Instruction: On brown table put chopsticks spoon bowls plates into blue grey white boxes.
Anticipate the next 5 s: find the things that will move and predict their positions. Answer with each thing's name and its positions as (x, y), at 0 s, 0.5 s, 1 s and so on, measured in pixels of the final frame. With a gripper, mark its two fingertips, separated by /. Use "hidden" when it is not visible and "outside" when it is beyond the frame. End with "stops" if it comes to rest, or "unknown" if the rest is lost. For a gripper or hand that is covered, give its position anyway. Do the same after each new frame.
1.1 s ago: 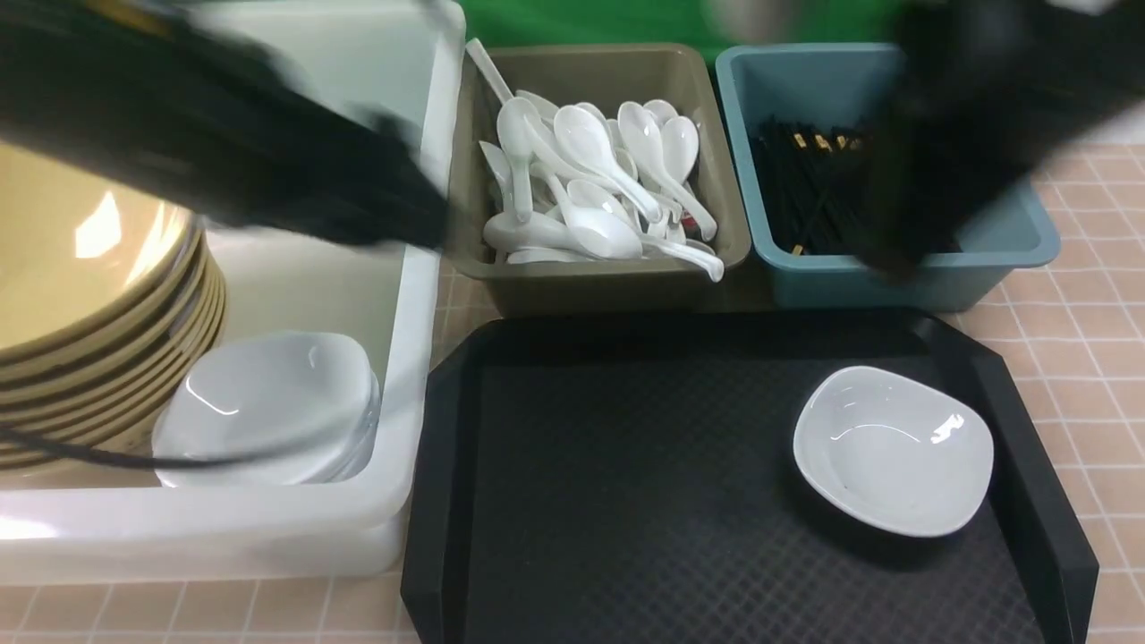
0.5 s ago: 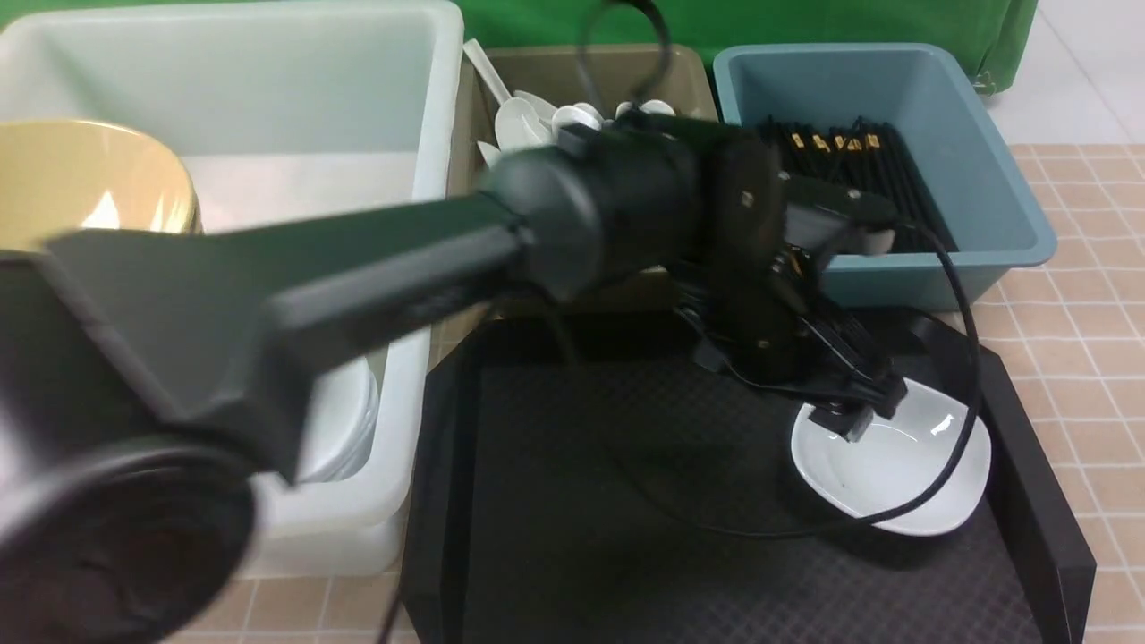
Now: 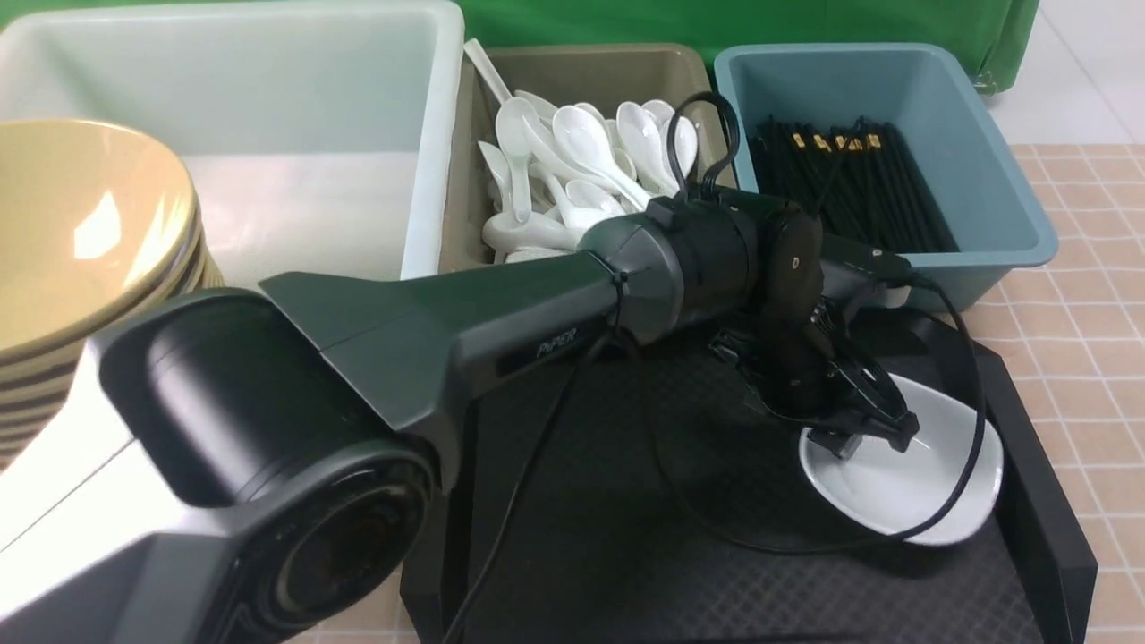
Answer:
small white dish: (900, 460) (771, 299) (383, 282) (245, 345) (268, 372) (259, 404) stops
robot's left gripper: (824, 430)/(858, 447) (731, 237)/(732, 237) (225, 248)/(226, 248) (161, 296)/(162, 296) (182, 346)/(209, 350) (57, 326)/(147, 344) outside stops
robot's right gripper: outside (1053, 394)/(1059, 386) (571, 372)/(576, 361) (537, 379)/(541, 368) (548, 390)/(552, 379) (597, 361)/(600, 350) (807, 363)/(813, 347) (788, 218)/(799, 196) (743, 247)/(757, 221) (1005, 382)/(1009, 376) outside

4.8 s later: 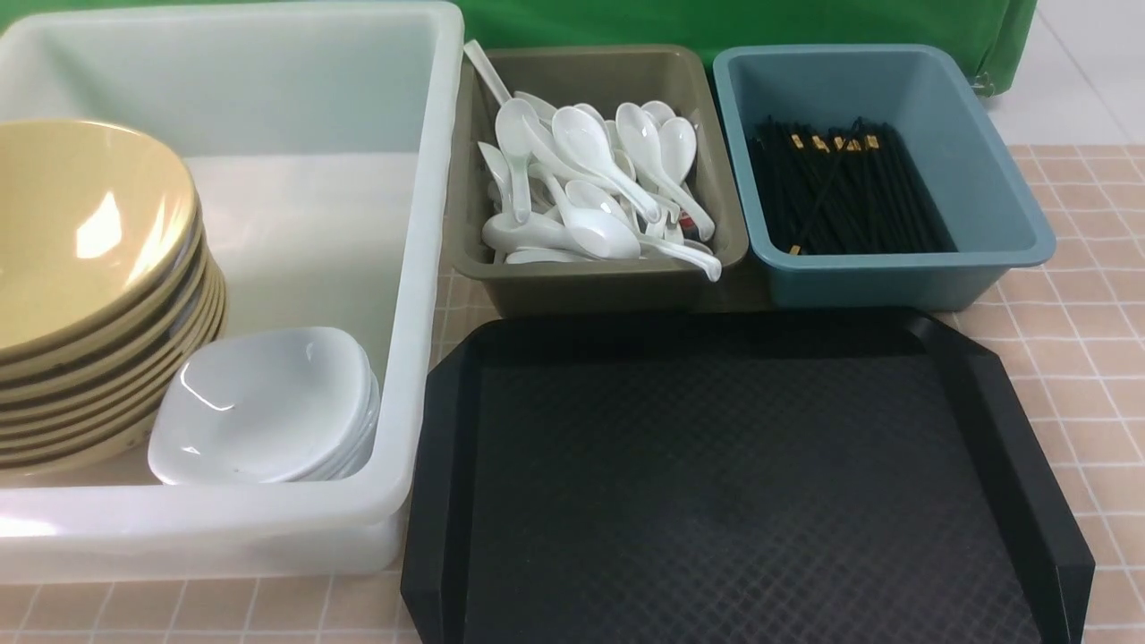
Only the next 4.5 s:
robot's left gripper: outside outside outside outside outside (85, 577)/(85, 577) stops

